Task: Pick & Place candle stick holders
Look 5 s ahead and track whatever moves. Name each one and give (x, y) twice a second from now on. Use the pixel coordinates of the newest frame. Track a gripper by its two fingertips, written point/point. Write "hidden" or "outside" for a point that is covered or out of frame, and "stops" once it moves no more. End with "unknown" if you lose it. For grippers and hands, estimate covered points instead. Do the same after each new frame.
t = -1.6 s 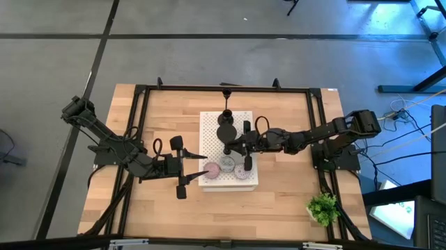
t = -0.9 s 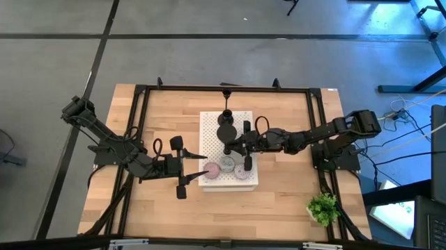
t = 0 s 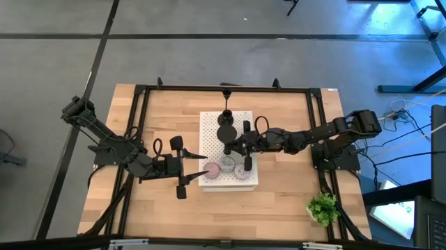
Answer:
robot's right gripper: (225, 146)/(225, 145) (225, 148)/(225, 146) (225, 150)/(225, 143) (225, 149)/(225, 143) (225, 149)/(225, 143) (225, 149)/(225, 143) (229, 149)/(229, 143) (234, 147)/(234, 140) (252, 166)/(251, 160) (259, 178)/(259, 177) (256, 178)/(256, 178)

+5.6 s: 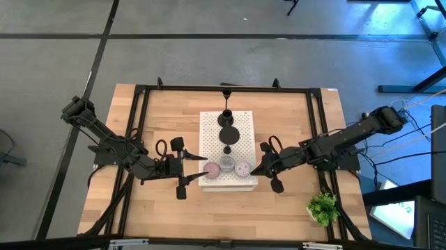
robot's right gripper: (251, 174)/(251, 174) (254, 179)/(254, 179) (255, 187)/(255, 187) (255, 186)/(255, 186) (258, 193)/(258, 193) (259, 185)/(259, 185) (261, 175)/(261, 175) (272, 168)/(272, 168) (279, 166)/(279, 166) (280, 162)/(280, 162) (280, 161)/(280, 161)

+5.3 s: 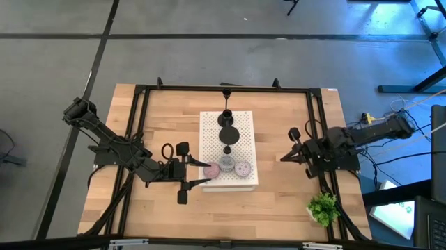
robot's left gripper: (211, 166)/(211, 179) (211, 166)/(211, 179) (211, 166)/(211, 179) (211, 166)/(211, 179) (211, 166)/(211, 179) (211, 169)/(211, 178) (208, 178)/(208, 178) (192, 163)/(192, 163) (184, 150)/(184, 150) (186, 145)/(186, 145) (182, 143)/(182, 143)
robot's right gripper: (281, 161)/(281, 161) (276, 152)/(276, 152) (274, 148)/(274, 148) (276, 147)/(276, 147) (276, 139)/(276, 139) stops

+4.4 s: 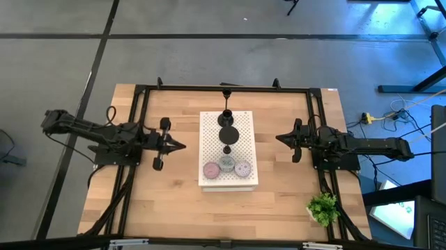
robot's left gripper: (186, 147)/(186, 147) (183, 144)/(183, 144) (177, 147)/(177, 147) (179, 151)/(179, 151) (180, 152)/(180, 152) stops

